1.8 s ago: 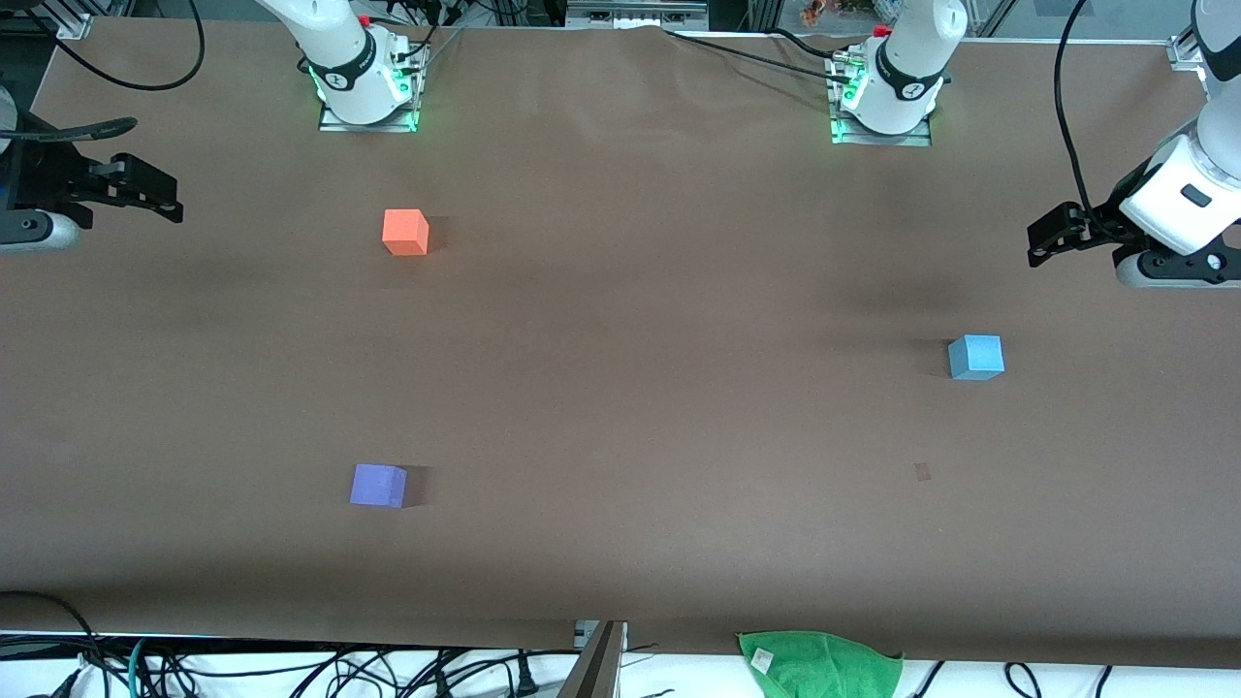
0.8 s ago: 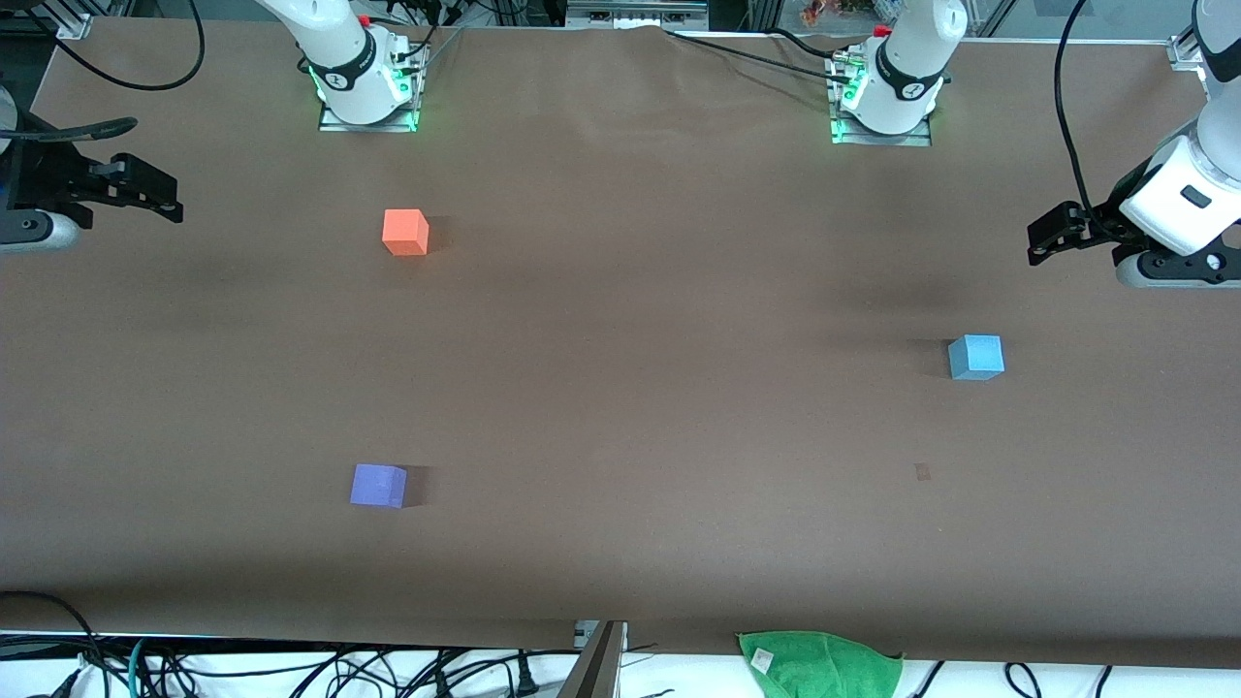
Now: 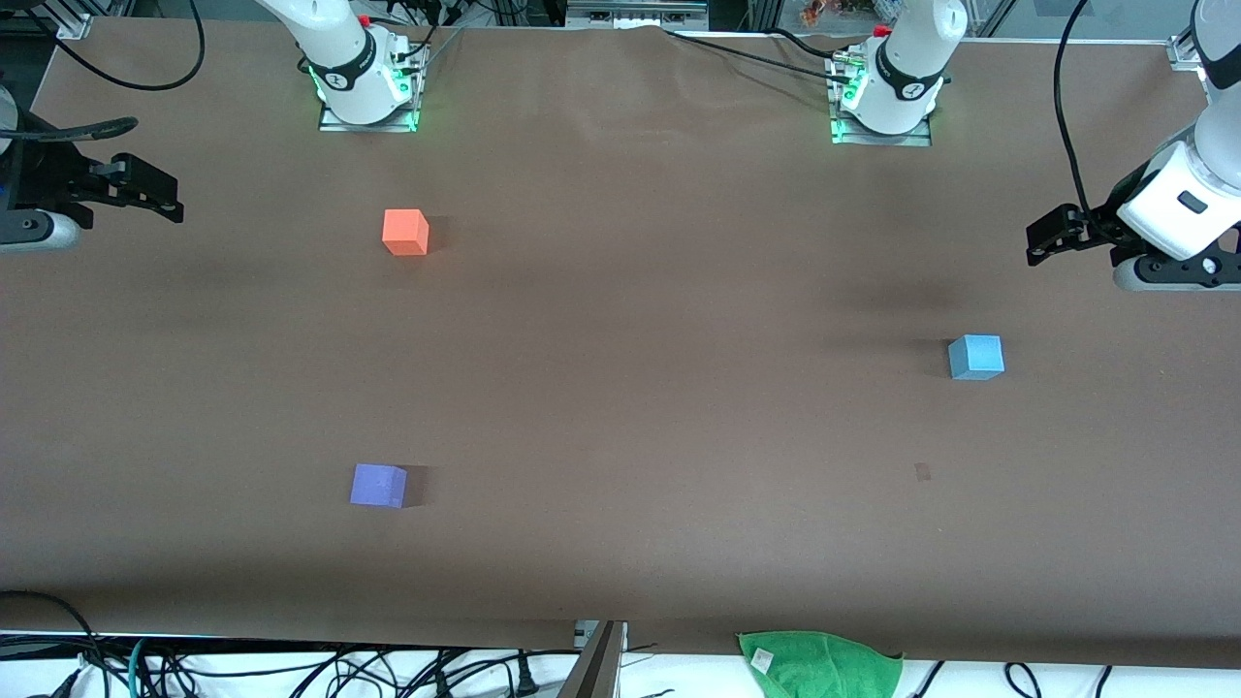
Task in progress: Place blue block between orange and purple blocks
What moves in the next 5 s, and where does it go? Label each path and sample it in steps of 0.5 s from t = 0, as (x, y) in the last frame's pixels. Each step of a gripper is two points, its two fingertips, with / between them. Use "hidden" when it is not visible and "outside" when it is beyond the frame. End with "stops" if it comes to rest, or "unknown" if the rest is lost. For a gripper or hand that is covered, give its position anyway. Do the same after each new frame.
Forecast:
light blue block: (975, 357) (975, 357) (975, 357) (975, 357) (975, 357) (967, 357) (945, 359) hidden hidden hidden hidden
robot's left gripper: (1033, 258)/(1109, 257) (1028, 302)/(1096, 302) (1000, 361)/(1061, 363) (968, 363)/(1023, 367) (954, 356)/(1006, 360) (962, 360)/(993, 362) (934, 356)/(968, 360) (766, 341)/(799, 341) (653, 322)/(683, 323) (641, 333)/(688, 331) (663, 337)/(719, 332)
robot's right gripper: (93, 219)/(176, 214) (93, 219)/(176, 214) (93, 219)/(176, 214) (93, 219)/(176, 214) (93, 219)/(176, 214) (93, 219)/(176, 214) (94, 219)/(176, 214) (94, 219)/(176, 214) (94, 219)/(177, 214) (98, 221)/(180, 216) (118, 235)/(198, 228)

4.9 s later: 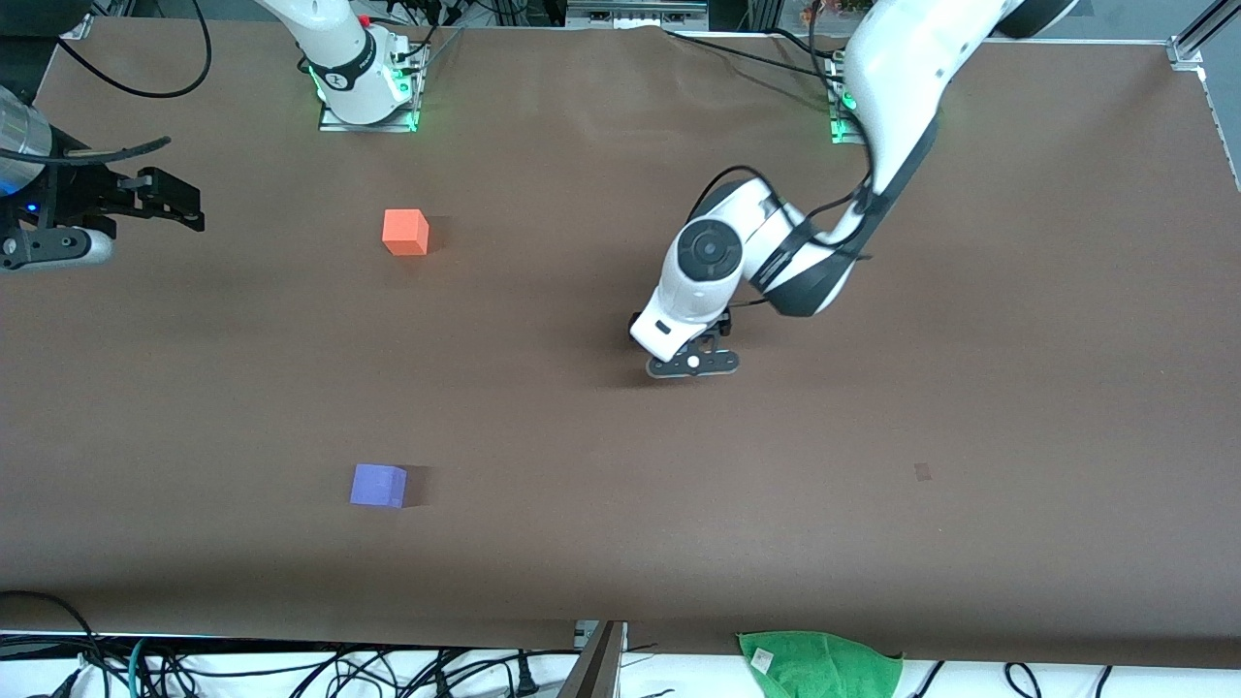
light blue block: hidden hidden hidden (669, 330) (669, 330) (669, 330) (669, 330) (669, 330) (669, 330) (613, 342) (547, 356)
robot's left gripper: (648, 338)/(700, 335) (759, 333)/(823, 319) (947, 309)/(1027, 302) (1002, 310)/(1082, 313) (1002, 306)/(1083, 311) (1022, 255)/(1097, 261) (1004, 252)/(1080, 256) (1045, 256)/(1123, 256) stops
robot's right gripper: (116, 229)/(196, 223) (137, 245)/(217, 237) (250, 282)/(323, 264) (403, 311)/(470, 305) (538, 317)/(597, 320) (598, 316)/(653, 319) (629, 315)/(681, 318) (643, 318)/(694, 320) (643, 322)/(693, 323) (654, 329)/(685, 329) (617, 341)/(649, 344)

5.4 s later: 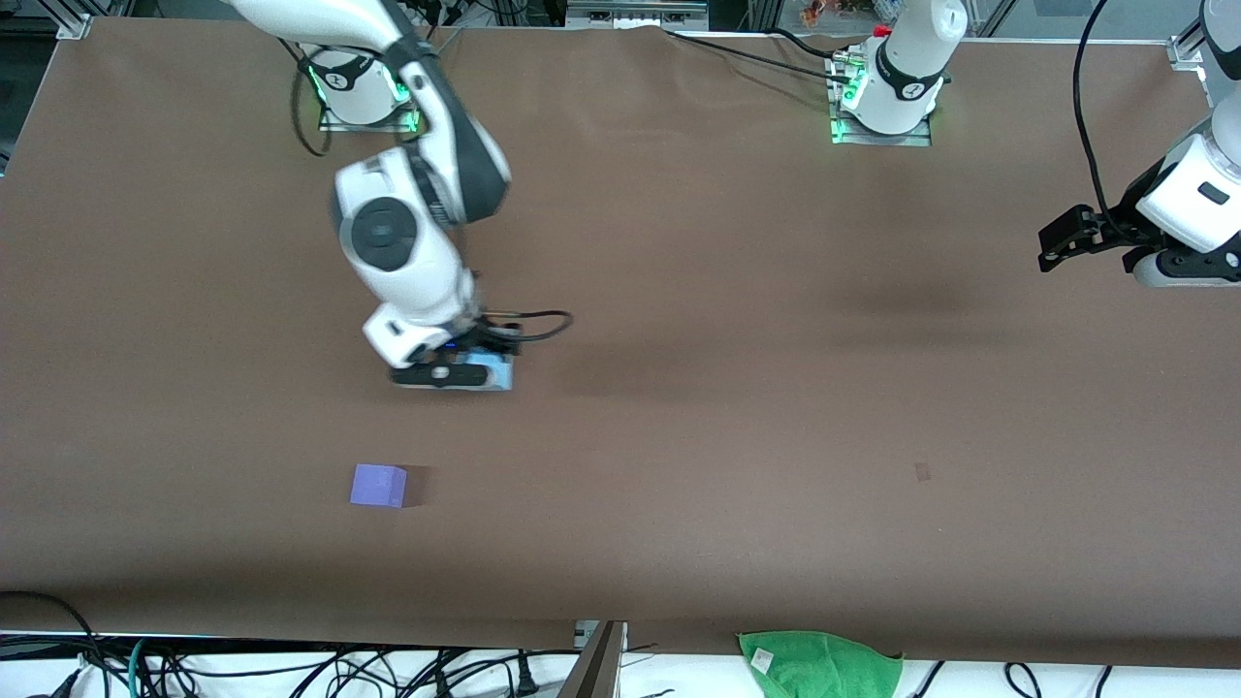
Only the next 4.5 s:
light blue block: (489, 368) (450, 362) (412, 355) (388, 351) stops
robot's right gripper: (472, 358)/(506, 359) (371, 345)/(404, 346) (373, 344)/(403, 346) (373, 344)/(402, 346) (360, 342)/(412, 344) (275, 326)/(338, 319) (191, 296)/(264, 286) (133, 244)/(211, 231) (83, 205)/(171, 193) (97, 199)/(185, 192)

